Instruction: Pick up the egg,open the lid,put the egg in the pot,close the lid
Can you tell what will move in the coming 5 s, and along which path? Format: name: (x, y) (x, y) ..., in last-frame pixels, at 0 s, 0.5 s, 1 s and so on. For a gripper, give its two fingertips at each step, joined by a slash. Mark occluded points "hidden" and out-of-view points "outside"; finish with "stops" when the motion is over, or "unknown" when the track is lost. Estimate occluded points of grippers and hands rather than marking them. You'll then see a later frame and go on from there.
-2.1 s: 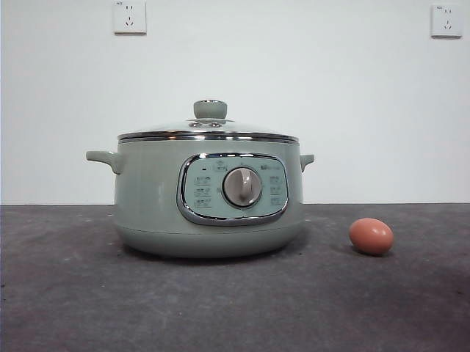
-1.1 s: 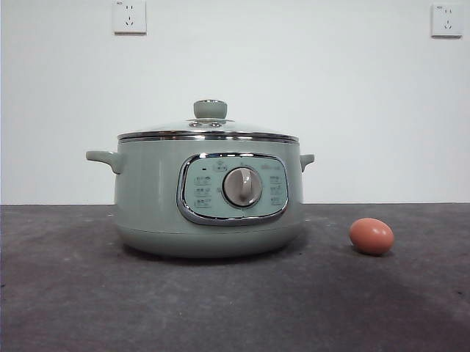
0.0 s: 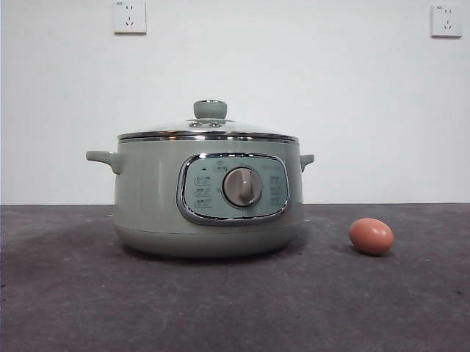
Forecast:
glass pot lid: (209, 126) (209, 126) (209, 126) (209, 126) (209, 126) (209, 126) (209, 126) (209, 126) (210, 123) (193, 17) hidden
left gripper: outside outside outside outside (128, 25)/(160, 17) (187, 103)/(228, 87) (188, 119)/(230, 108) (197, 117)/(225, 112) (198, 114)/(227, 109) outside outside
right gripper: outside outside outside outside outside outside outside outside outside (374, 3)/(422, 14) (349, 135)/(407, 155)

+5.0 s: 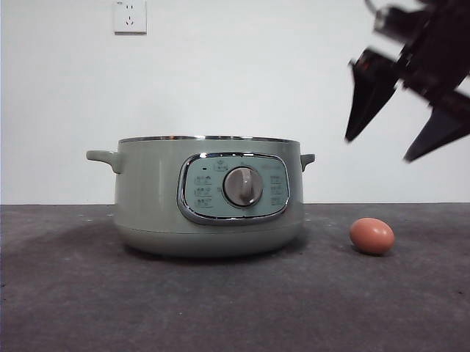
glass pot lid: hidden hidden hidden hidden hidden hidden hidden hidden hidden (142, 30) (195, 76)
brown egg: (372, 236) (372, 236) (373, 208) (330, 105) (262, 23) hidden hidden hidden hidden hidden hidden
right gripper: (348, 141)/(407, 161) (343, 226)/(403, 233) (360, 211)/(393, 211) (317, 106)/(347, 112) (230, 73)/(254, 81) (203, 163)/(227, 163) (203, 124)/(233, 129) (202, 0)/(244, 15) outside outside outside

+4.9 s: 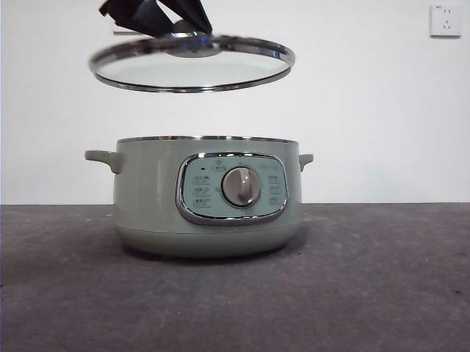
glass pot lid: (192, 61) (203, 115) (207, 126) stops
left gripper: (175, 38)/(210, 32) (193, 99)/(221, 94) (197, 116)/(226, 112) (199, 118)/(228, 114) (196, 118)/(231, 114) (176, 69)/(211, 54) outside outside outside outside outside

